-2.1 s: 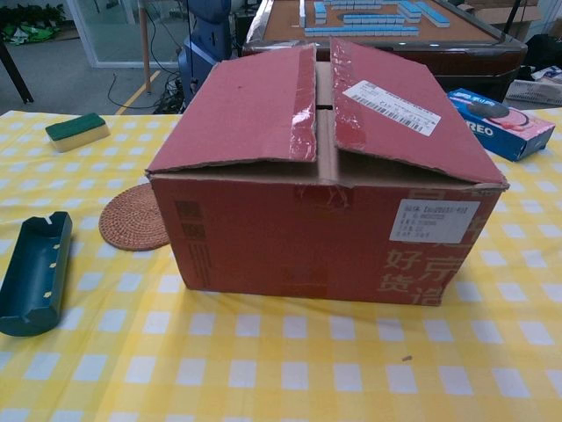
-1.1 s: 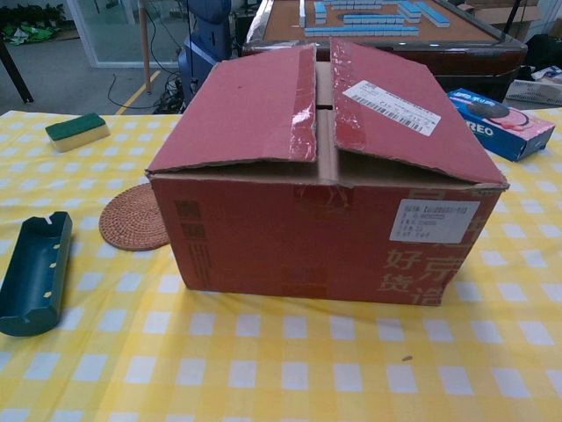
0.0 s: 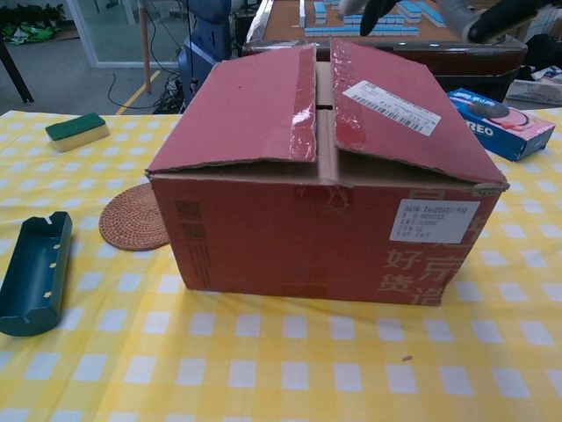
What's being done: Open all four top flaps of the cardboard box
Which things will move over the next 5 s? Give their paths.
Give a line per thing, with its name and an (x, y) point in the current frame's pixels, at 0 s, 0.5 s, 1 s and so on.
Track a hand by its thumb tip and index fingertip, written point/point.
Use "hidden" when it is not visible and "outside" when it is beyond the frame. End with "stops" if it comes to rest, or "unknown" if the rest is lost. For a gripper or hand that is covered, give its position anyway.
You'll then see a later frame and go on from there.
red cardboard box: (326, 174) (326, 174) (326, 174) (326, 174) (328, 171) (330, 167) (340, 161) (333, 174) stops
left robot hand: outside outside outside outside outside outside outside outside outside (65, 12)/(109, 30) (210, 8)/(256, 36)
right robot hand: (445, 0)/(346, 12) (353, 13)/(292, 75) (341, 48)/(293, 104) (358, 44)/(314, 101) (382, 7)/(331, 68) outside outside outside outside outside outside

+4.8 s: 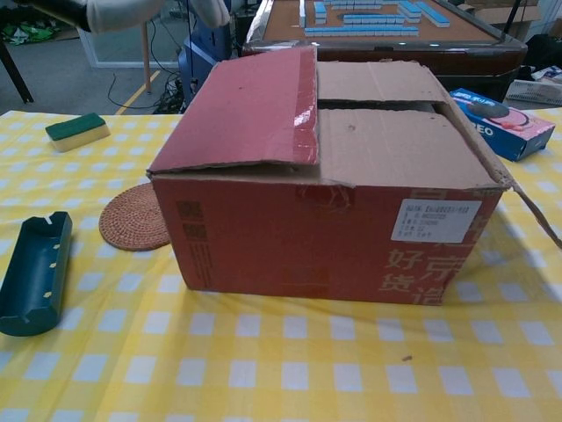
red cardboard box: (331, 177) (331, 177) (331, 177) (331, 177) (331, 177) (331, 175) (329, 172) (327, 170) (321, 164) (306, 162) (327, 180)
left robot hand: (160, 4)/(217, 24) (285, 13)/(314, 54) (353, 52)/(361, 93) (362, 88)/(353, 121) (353, 92)/(330, 125) (339, 71)/(312, 104) (297, 25)/(273, 57) (249, 0)/(235, 18) outside outside (84, 11)/(105, 16)

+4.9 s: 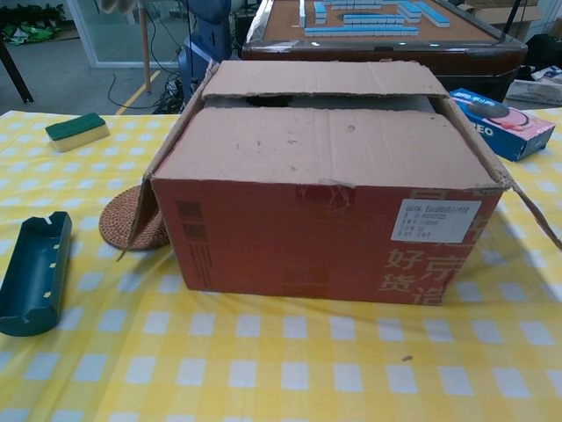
red cardboard box: (328, 180) (326, 180) (326, 180) (326, 180) (326, 180) (326, 180) (326, 176) (326, 163) (326, 160) (326, 160) (326, 176)
left robot hand: (105, 9)/(126, 10) (0, 21)/(21, 40) outside outside outside outside outside outside outside outside outside
right robot hand: outside (560, 60)/(529, 38) (517, 58)/(473, 28) (462, 72)/(415, 16) (422, 94)/(378, 22) (405, 99)/(366, 30) (398, 76)/(367, 19) outside outside outside outside

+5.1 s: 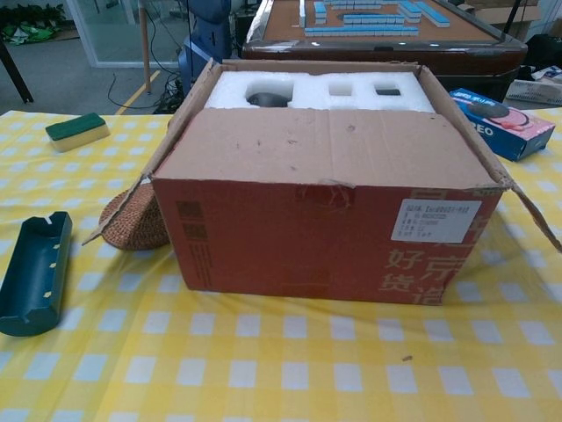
red cardboard box: (326, 180) (326, 180) (326, 180) (326, 180) (326, 180) (326, 180) (326, 180) (326, 176) (326, 165) (329, 154) (330, 148)
right robot hand: outside outside (446, 56)/(393, 99) (445, 67)/(400, 117) (441, 65)/(399, 115) (441, 62)/(396, 113) (450, 45)/(397, 96) (468, 13)/(400, 54) (485, 2)/(411, 15) outside outside

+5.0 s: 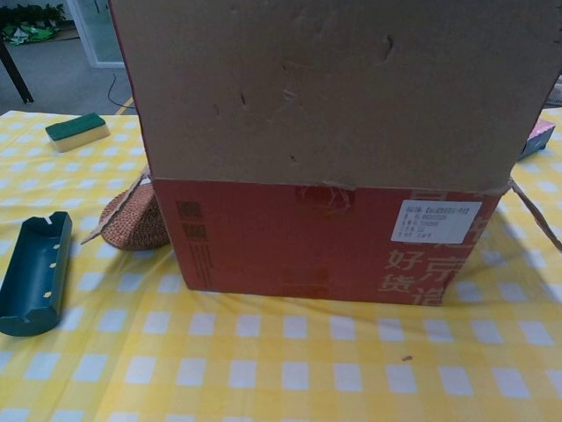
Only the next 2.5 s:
red cardboard box: (330, 148) (323, 145) (325, 216) (325, 222) stops

